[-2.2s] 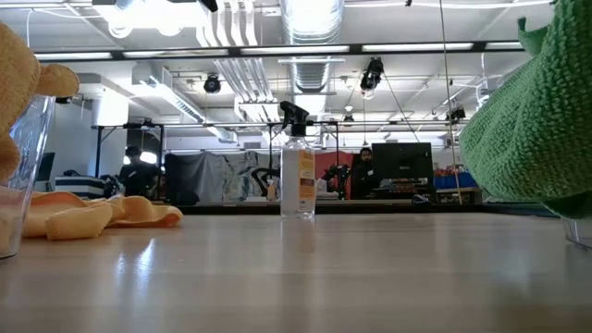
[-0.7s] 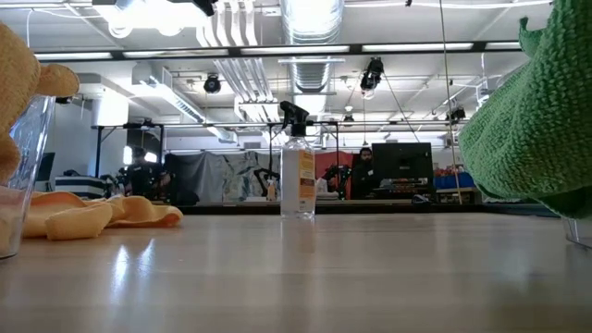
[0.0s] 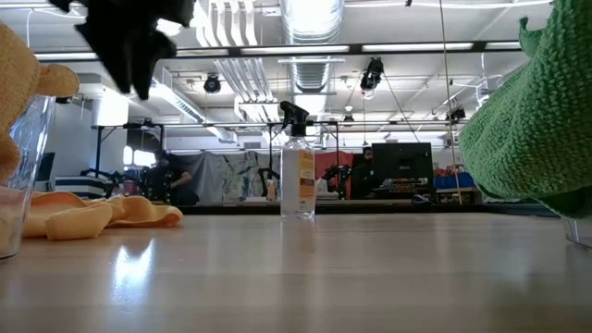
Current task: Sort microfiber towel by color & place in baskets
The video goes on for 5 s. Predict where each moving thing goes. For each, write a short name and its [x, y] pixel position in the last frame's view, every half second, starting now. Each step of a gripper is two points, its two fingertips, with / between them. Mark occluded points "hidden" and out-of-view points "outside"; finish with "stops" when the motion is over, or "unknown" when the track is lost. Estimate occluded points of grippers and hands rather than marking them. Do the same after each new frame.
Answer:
orange microfiber towel: [88, 214] [88, 214] [88, 214] [86, 214] [86, 216] [97, 213] [124, 170] [181, 45] [75, 33] [4, 9] hidden
robot's left gripper: [144, 95]/[129, 89] [100, 135]/[83, 126] [90, 169]/[77, 162] [73, 198]/[67, 199] [46, 224]/[42, 226] [71, 214]/[71, 213] [118, 157]/[118, 157] outside outside outside outside
robot's right gripper: outside outside/[420, 1] outside outside outside outside outside outside stops

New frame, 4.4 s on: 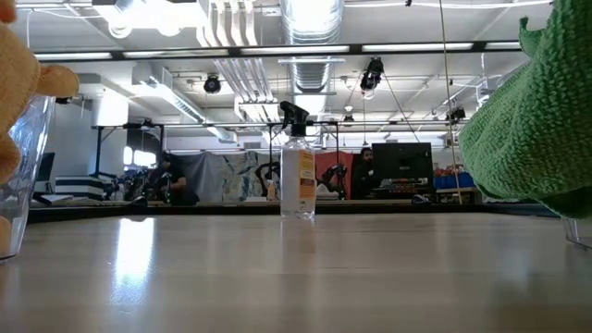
robot's left gripper: outside outside outside outside outside outside outside [108, 12]/outside outside outside outside

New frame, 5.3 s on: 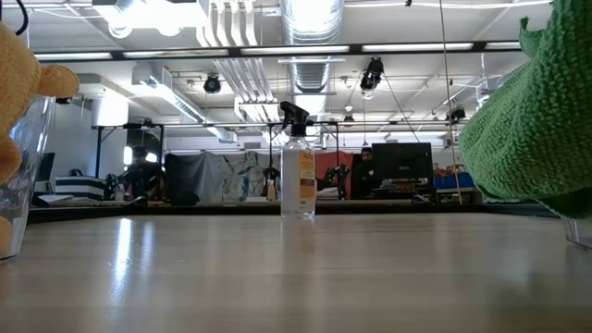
robot's right gripper: outside outside outside outside outside outside outside outside outside/[439, 1] outside/[442, 23] outside/[452, 16]

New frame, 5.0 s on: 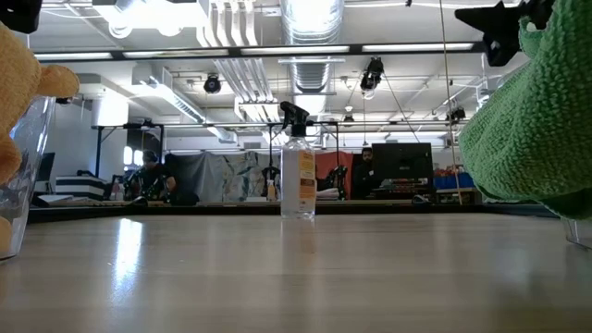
robot's right gripper: outside/[452, 16] outside/[455, 29] [472, 20]/[457, 49] [473, 20]/[457, 49] [473, 33]/[458, 62] [473, 64]/[460, 88] [467, 99]/[461, 120] stops

